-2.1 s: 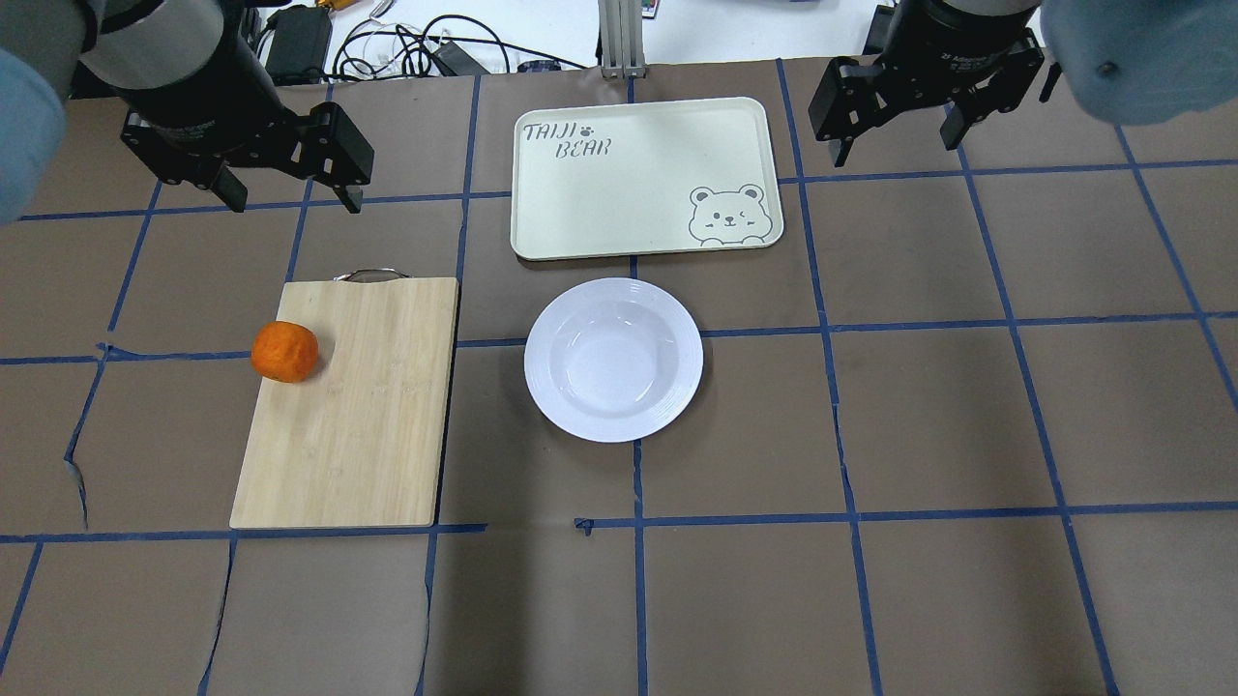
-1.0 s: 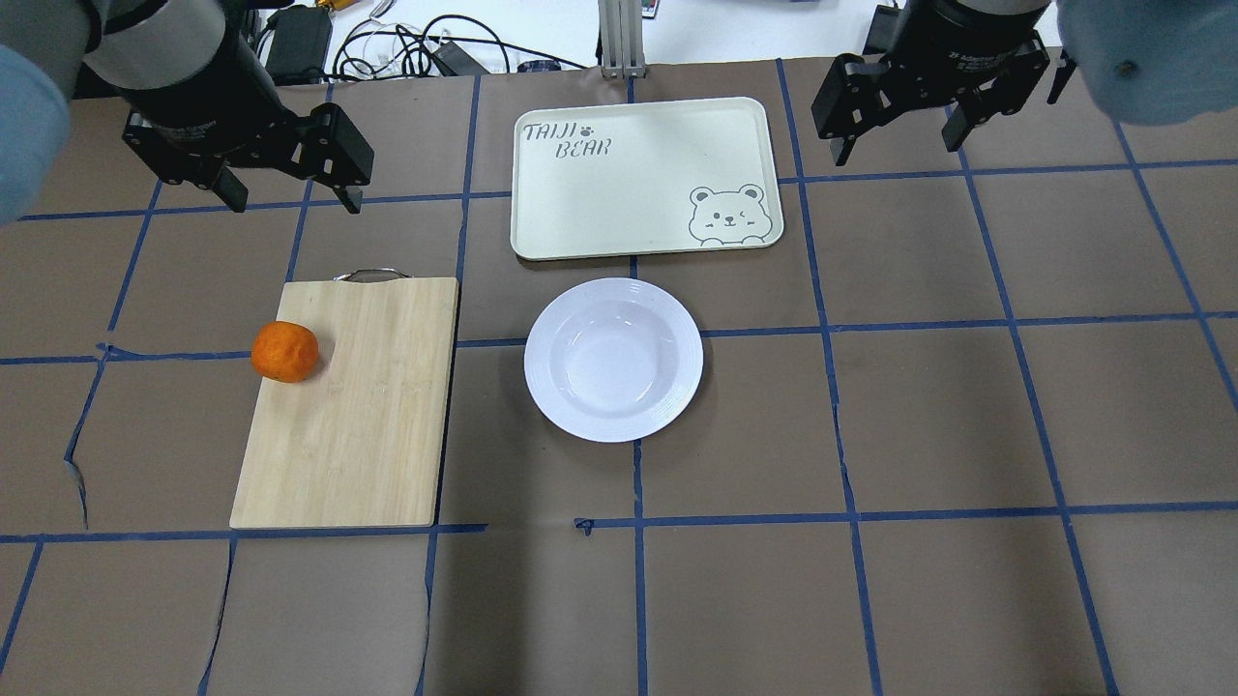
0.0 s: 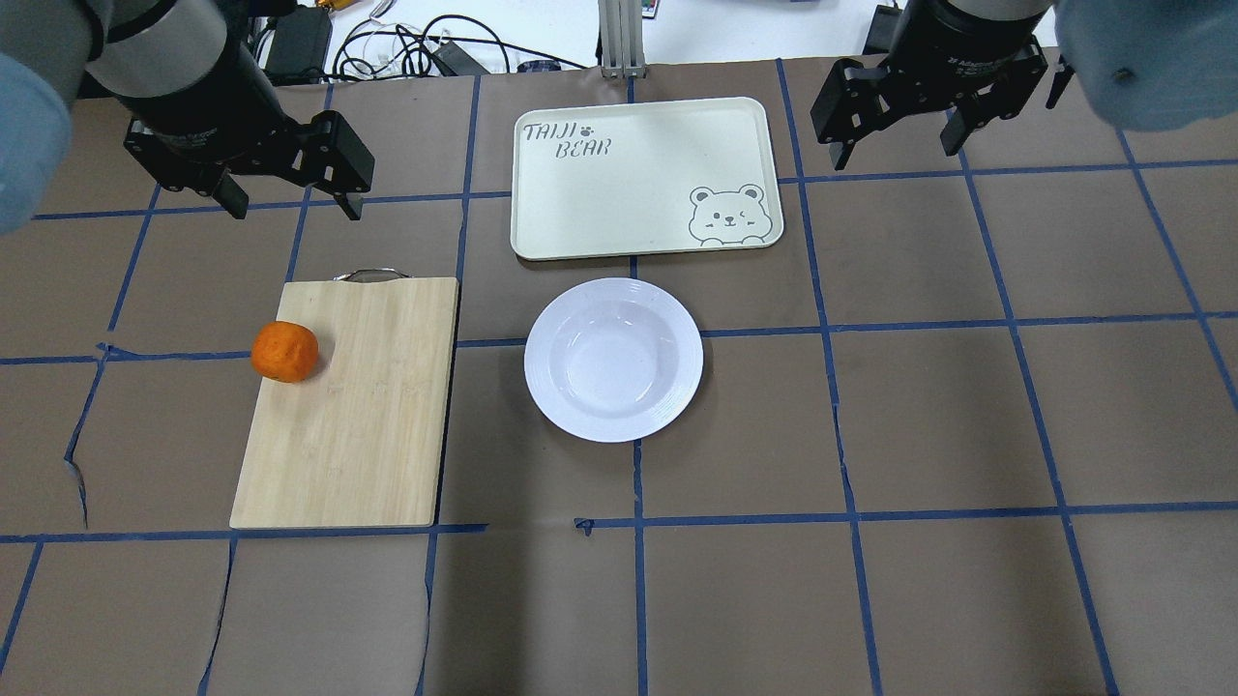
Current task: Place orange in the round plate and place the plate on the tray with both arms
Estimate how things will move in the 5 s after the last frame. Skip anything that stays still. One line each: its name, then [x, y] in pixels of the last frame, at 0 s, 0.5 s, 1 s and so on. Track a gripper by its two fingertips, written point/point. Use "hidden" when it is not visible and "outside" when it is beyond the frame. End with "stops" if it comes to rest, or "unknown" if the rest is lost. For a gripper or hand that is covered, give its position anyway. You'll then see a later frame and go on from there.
orange: [284, 352] [284, 352] [284, 352] [284, 352] [284, 352] [284, 352] [284, 352] [293, 340] [347, 313] [480, 315] [580, 333]
robot's left gripper: [249, 209]/[353, 209] [248, 214]/[354, 213] [268, 234]/[369, 237] [268, 243]/[358, 251] [253, 278]/[333, 284] [258, 324]/[327, 336] [253, 334]/[316, 349] [262, 341]/[315, 353] [313, 307]/[367, 307] [461, 314]/[515, 298] [565, 351]/[613, 323]
robot's right gripper: [839, 161]/[941, 148] [841, 160]/[943, 148] [844, 160]/[946, 148] [848, 158]/[951, 146] [853, 157]/[956, 145] [857, 160]/[960, 149] [856, 161]/[959, 151] [856, 161]/[959, 151] [856, 161]/[960, 151] [861, 161]/[964, 150] [877, 161]/[980, 153]

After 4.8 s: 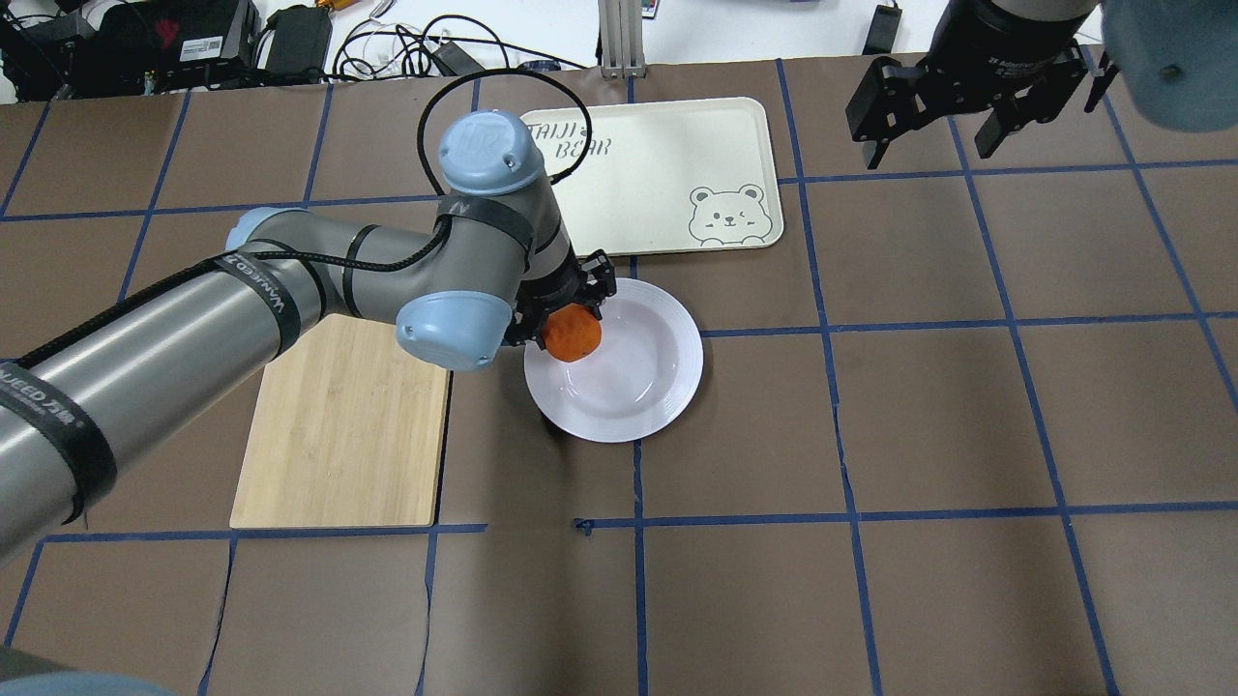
orange: [571, 331] [594, 336] stops
robot's left gripper: [539, 337]/[588, 311] [574, 357]/[624, 331] [551, 295]/[620, 270] [476, 236]/[563, 215] [366, 214]/[468, 213] [287, 196]/[389, 196] [285, 181]/[386, 181] stops
robot's right gripper: [871, 160]/[974, 151] [877, 165]/[980, 157] [852, 174]/[946, 170] [787, 245]/[864, 254] [716, 317]/[781, 335] [667, 347]/[730, 367] [660, 361]/[721, 382] [650, 365]/[709, 385] [644, 376]/[692, 393] [656, 385]/[675, 393] [662, 383]/[671, 387]

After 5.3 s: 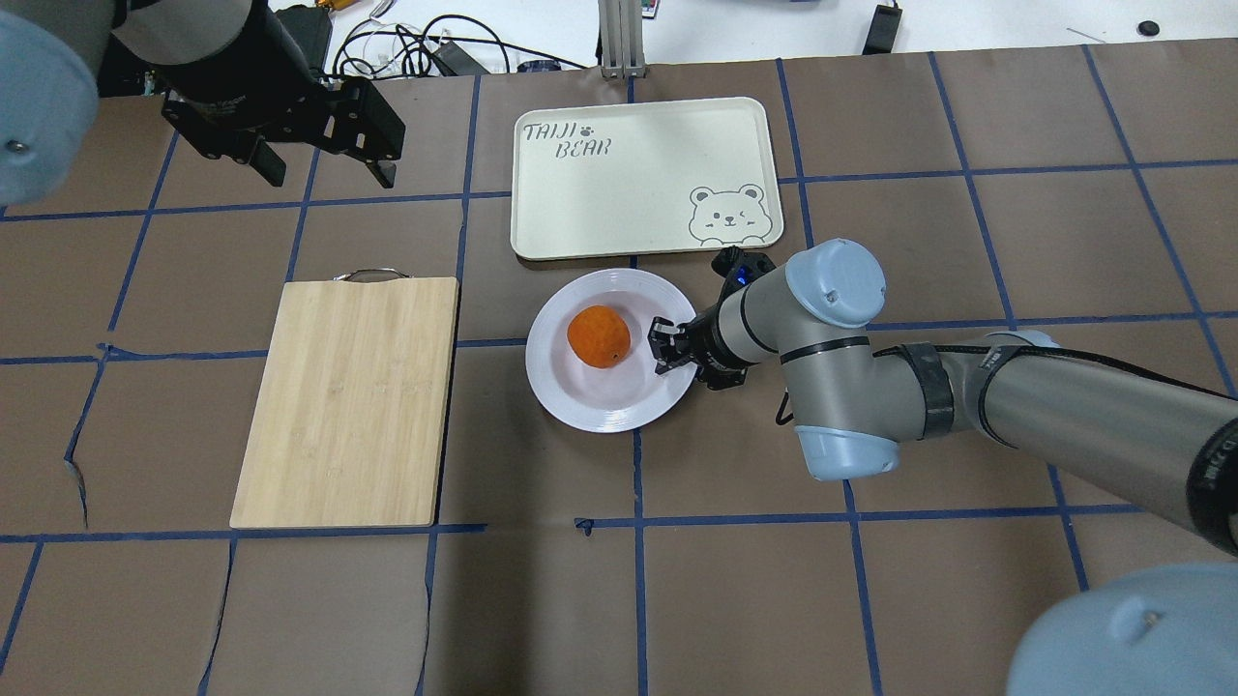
orange: [598, 336] [591, 299] [584, 207] [586, 135] [592, 140] [599, 147] stops
white round plate: [613, 350] [615, 309] [617, 215] [617, 142] [622, 148] [628, 155] stops
robot's right gripper: [662, 366]/[667, 369] [663, 332]/[667, 335] [663, 238]/[667, 241] [659, 167]/[662, 170] [669, 170]/[673, 175] [700, 158]/[731, 186] [802, 140]/[854, 154] [855, 144]/[932, 149] [864, 158]/[970, 147] [863, 180]/[967, 165] [861, 181]/[965, 167]

